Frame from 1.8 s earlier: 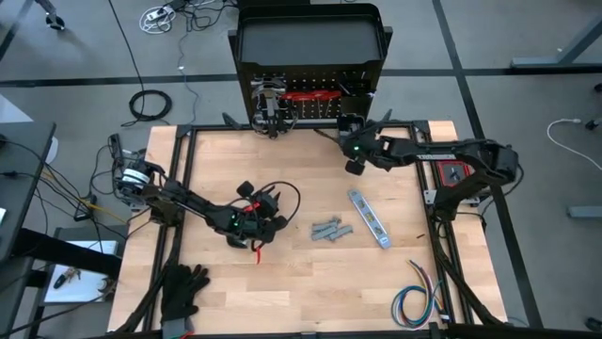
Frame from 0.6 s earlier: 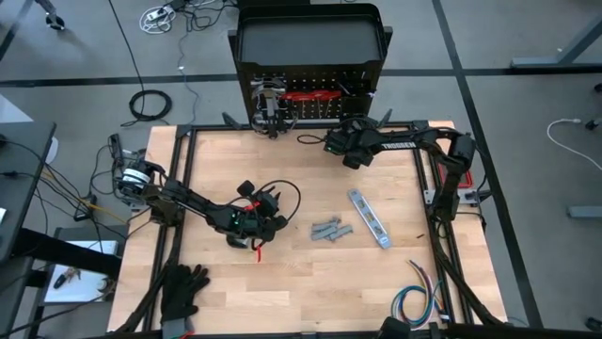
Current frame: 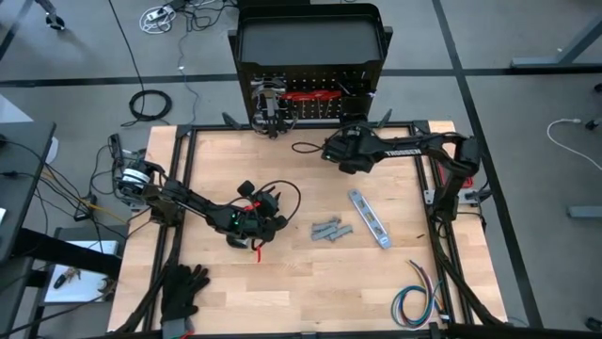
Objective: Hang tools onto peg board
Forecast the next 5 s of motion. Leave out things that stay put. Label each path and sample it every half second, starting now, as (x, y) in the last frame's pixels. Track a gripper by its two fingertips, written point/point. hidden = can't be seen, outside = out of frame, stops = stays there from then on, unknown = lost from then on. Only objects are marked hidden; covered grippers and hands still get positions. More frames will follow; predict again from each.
robot's left gripper: (275, 187)/(279, 191) (275, 187)/(279, 191) (275, 187)/(279, 191) (275, 187)/(280, 192) (275, 187)/(280, 192) (275, 187)/(280, 192) (275, 187)/(280, 192) (275, 187)/(280, 192) (275, 187)/(280, 192) (277, 189)/(281, 193) (282, 197)/(286, 202)
robot's right gripper: (355, 140)/(356, 139) (354, 143)/(354, 143) (354, 149)/(356, 146) (349, 145)/(356, 135) (354, 140)/(359, 130) (363, 137)/(367, 129) (363, 136)/(363, 135) (359, 139)/(359, 139) (355, 149)/(355, 149) (330, 226)/(330, 226) (324, 225)/(325, 218)

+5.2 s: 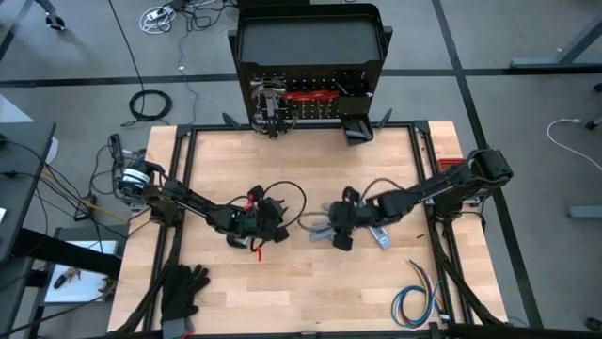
robot's left gripper: (284, 201)/(287, 206) (278, 191)/(283, 196) (257, 173)/(263, 176) (256, 156)/(262, 159) (262, 136)/(268, 139) (260, 119)/(273, 125) (261, 112)/(280, 118) (263, 105)/(278, 109) (270, 106)/(273, 107) stops
robot's right gripper: (328, 224)/(330, 215) (339, 221)/(342, 213) (336, 225)/(338, 216) (333, 195)/(336, 188) (341, 174)/(345, 168) stops

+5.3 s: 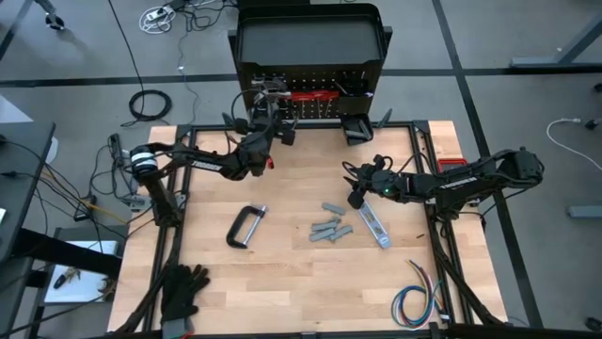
claw hammer with black handle: (275, 114) (276, 126) (262, 159) (255, 171) stops
robot's left gripper: (269, 110)/(272, 110) (276, 124)/(279, 125) (267, 161)/(268, 164) (261, 178)/(261, 181) (263, 164)/(262, 180) (280, 123)/(290, 133) (268, 110)/(280, 115) (268, 102)/(280, 105) (267, 93)/(279, 96) (265, 91)/(274, 94) (270, 93)/(272, 94)

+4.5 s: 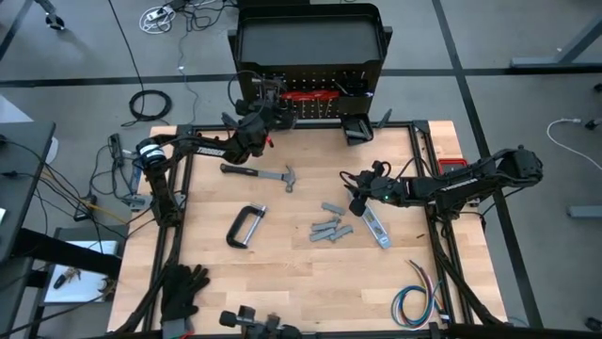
claw hammer with black handle: (258, 174) (258, 174) (258, 174) (258, 174) (256, 175) (246, 179) (237, 182) (229, 185) stops
claw hammer with black handle: (273, 104) (272, 104) (272, 105) (272, 111) (273, 123) (268, 153) (259, 168) (244, 163) stops
robot's left gripper: (265, 91)/(274, 94) (270, 93)/(272, 94) (272, 95)/(274, 96) (270, 99)/(273, 99) (277, 109)/(279, 110) (291, 150)/(293, 152) (272, 172)/(272, 175) (255, 175)/(255, 176) (255, 164)/(256, 165) (252, 135)/(254, 137) (256, 134)/(258, 136)
robot's right gripper: (344, 186)/(349, 178) (344, 186)/(349, 178) (344, 185)/(348, 177) (344, 185)/(348, 178) (344, 189)/(348, 181) (343, 195)/(347, 187) (341, 195)/(345, 187) (341, 199)/(345, 191) (341, 200)/(345, 192) (342, 200)/(345, 192) (362, 148)/(370, 141)

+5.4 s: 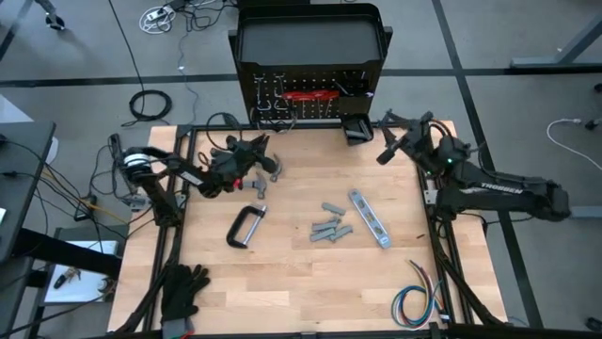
black pen: (359, 90) (359, 90) (359, 90) (360, 91) (360, 92) (355, 128) (366, 159) (374, 172) stops
robot's left gripper: (265, 135)/(267, 136) (276, 132)/(278, 134) (279, 128)/(282, 130) (282, 133)/(284, 135) (282, 134)/(284, 136) (285, 143)/(287, 145) (290, 156)/(292, 158) (290, 161)/(292, 163) (283, 154)/(286, 157) stops
robot's right gripper: (378, 120)/(386, 112) (367, 107)/(375, 100) (355, 94)/(363, 87) (358, 91)/(360, 89) (364, 88)/(366, 86) (363, 119)/(365, 117) (358, 161)/(359, 159) (369, 180)/(370, 177) (366, 157)/(371, 147) (367, 111)/(376, 102) (359, 94)/(368, 86)

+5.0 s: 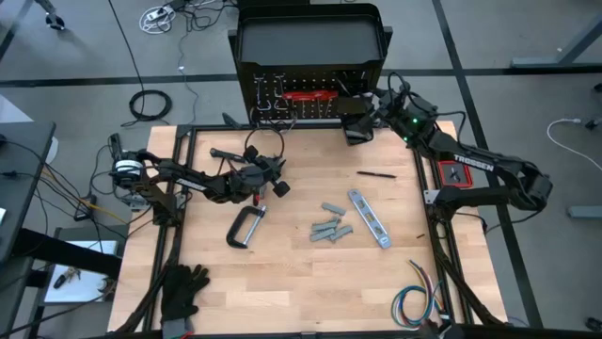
light purple pen: (363, 97) (365, 98) (366, 121) hidden hidden hidden (369, 195) stops
black pen: (360, 94) (361, 95) (361, 117) hidden hidden hidden (367, 174) stops
robot's right gripper: (359, 94)/(368, 86) (364, 89)/(366, 87) (371, 100)/(373, 98) (360, 155)/(361, 153) (370, 169)/(371, 166) (348, 152)/(352, 139) (336, 117)/(343, 104) (332, 109)/(338, 88) (334, 103)/(347, 81) (331, 111)/(343, 90) (349, 134)/(362, 117)

